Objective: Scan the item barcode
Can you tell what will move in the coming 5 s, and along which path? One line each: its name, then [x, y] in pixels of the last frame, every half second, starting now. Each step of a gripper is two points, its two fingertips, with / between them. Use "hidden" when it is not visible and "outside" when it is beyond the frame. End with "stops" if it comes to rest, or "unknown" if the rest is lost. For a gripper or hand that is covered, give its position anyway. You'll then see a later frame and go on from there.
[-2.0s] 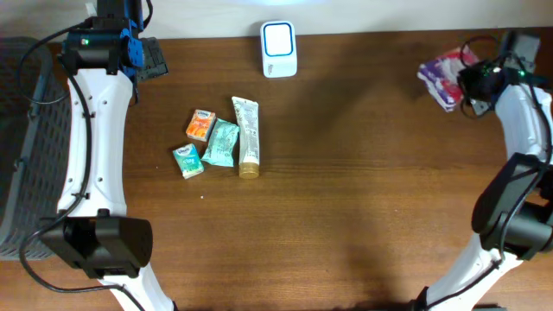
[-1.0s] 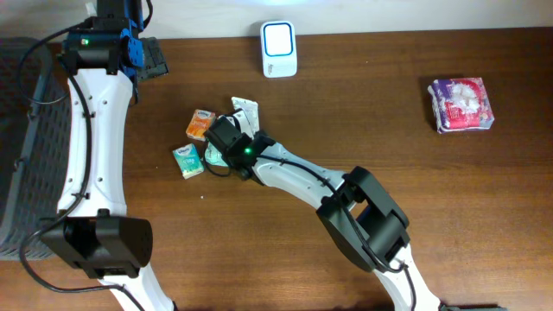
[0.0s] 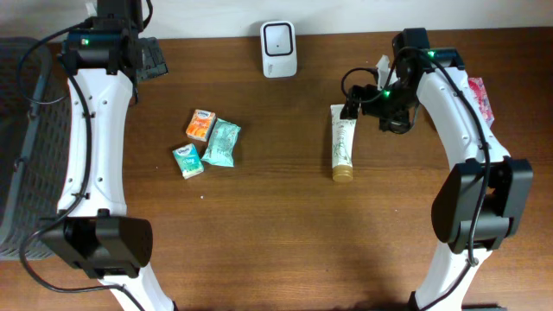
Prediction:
white tube with gold cap: [343, 143] [343, 143] [334, 143] [366, 134] [397, 124] [429, 115] stops
mint green wipes pouch: [221, 143] [221, 143] [221, 143] [221, 143] [221, 143] [221, 143] [221, 143] [289, 140] [358, 137] [356, 143] [310, 143]
robot's right gripper: [343, 116]/[377, 125] [341, 131]/[372, 139] [334, 138]/[334, 138] [273, 33]/[273, 33] [387, 43]/[388, 43] [425, 91]/[450, 93] [220, 128]/[249, 130] [235, 145]/[235, 145] [333, 151]/[342, 147] [353, 141]/[362, 138] [309, 136]/[309, 136]

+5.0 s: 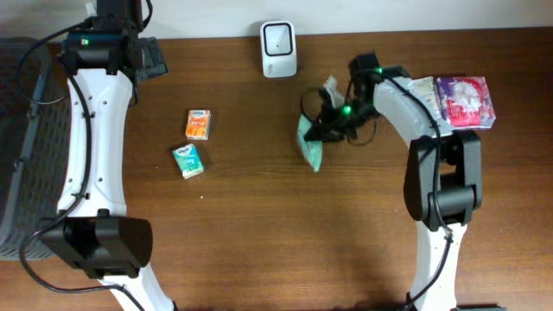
mint green wipes pouch: [310, 143] [323, 147] [335, 151] [344, 154] [327, 102] [282, 35] [412, 105] [392, 118] stops
robot's left gripper: [99, 80]/[147, 66] [99, 80]/[147, 66] [99, 80]/[147, 66] [99, 80]/[147, 66] [99, 80]/[147, 66] [99, 80]/[147, 66] [99, 80]/[147, 66] [99, 80]/[147, 66] [99, 80]/[147, 66] [101, 80]/[149, 65] [185, 157]/[212, 150]
robot's right gripper: [309, 136]/[309, 136] [347, 114]/[372, 117] [357, 104]/[398, 100] [335, 140]/[355, 138] [339, 149]/[340, 149] [285, 34]/[285, 33] [406, 92]/[408, 93] [413, 92]/[461, 98] [263, 105]/[295, 100] [401, 95]/[441, 108] [411, 95]/[451, 109]

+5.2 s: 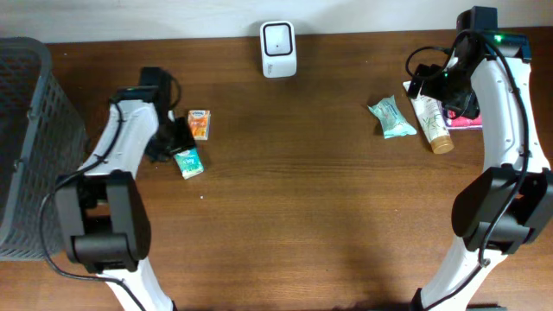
small teal tissue pack: [188, 161] [188, 154] [215, 150] [244, 159] [256, 162] [257, 160] [264, 152] [282, 154] [301, 147] [312, 109] [286, 105]
robot's left gripper: [168, 158]/[192, 149] [184, 158]/[184, 158] [213, 155]/[215, 156] [255, 118]/[287, 121] [139, 123]/[180, 112] stops
robot's right gripper: [411, 95]/[451, 109] [411, 95]/[451, 109] [411, 95]/[451, 109] [411, 95]/[451, 109] [323, 100]/[350, 109] [236, 165]/[250, 161] [261, 136]/[261, 136] [325, 134]/[347, 141] [299, 163]/[307, 162] [322, 115]/[322, 115] [293, 114]/[293, 114]

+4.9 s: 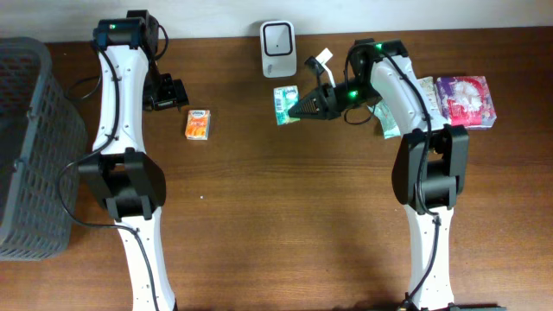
small teal tissue pack: [286, 105] hidden hidden hidden [400, 98] stops
small orange tissue pack: [198, 124] [198, 124] [198, 124] [198, 124] [198, 124] hidden hidden hidden [283, 147] [329, 158] hidden
robot's left gripper: [139, 123]/[180, 112] [139, 123]/[180, 112] [139, 123]/[180, 112] [139, 123]/[180, 112] [140, 120]/[181, 108] [187, 108]/[187, 108] [286, 144]/[286, 144] [205, 148]/[205, 148] [316, 157]/[316, 157] [167, 117]/[206, 105] [167, 117]/[206, 105]
robot's right gripper: [291, 113]/[291, 113] [305, 24]/[305, 24] [332, 26]/[332, 26] [412, 97]/[442, 100] [343, 82]/[380, 82] [343, 82]/[380, 82] [343, 82]/[380, 82] [343, 82]/[380, 82] [343, 82]/[380, 82] [314, 137]/[339, 137] [346, 170]/[347, 169]

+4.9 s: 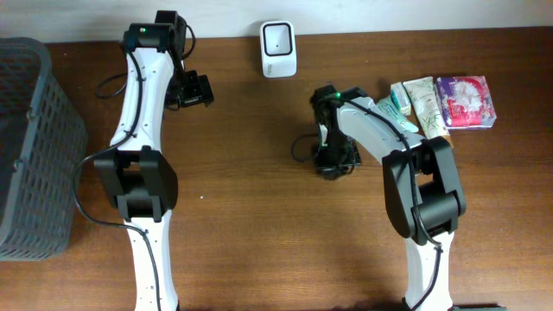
small orange tissue pack: hidden [333, 143] [324, 144] [313, 145] [300, 128] [290, 111] hidden hidden [442, 90] [417, 109] [417, 109]
robot's right gripper: [329, 178]/[329, 178] [358, 163]/[359, 163] [337, 132]/[346, 133] [316, 145]/[331, 143] [301, 117]/[301, 117] [292, 117]/[292, 117] [299, 41]/[299, 40] [289, 33]/[290, 33] [445, 86]/[445, 86] [416, 99]/[459, 97] [414, 195]/[465, 184]

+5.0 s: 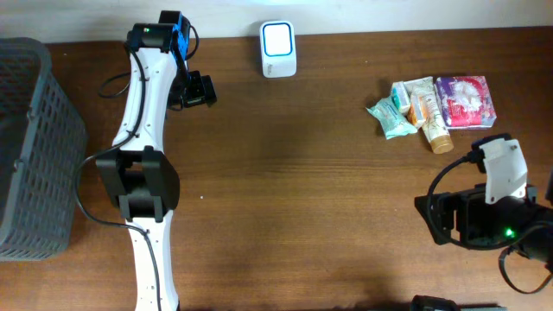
robot's left gripper: [169, 116]/[209, 105] [172, 116]/[212, 106] [172, 116]/[212, 106] [172, 116]/[212, 106] [172, 116]/[212, 106] [172, 116]/[212, 106] [172, 116]/[212, 106] [170, 122]/[210, 112] [157, 171]/[202, 170] [155, 202]/[200, 201] [143, 192]/[190, 191]
robot's right gripper: [414, 195]/[465, 184] [404, 201]/[452, 190] [373, 209]/[415, 184] [387, 196]/[432, 190] [392, 186]/[439, 181] stops

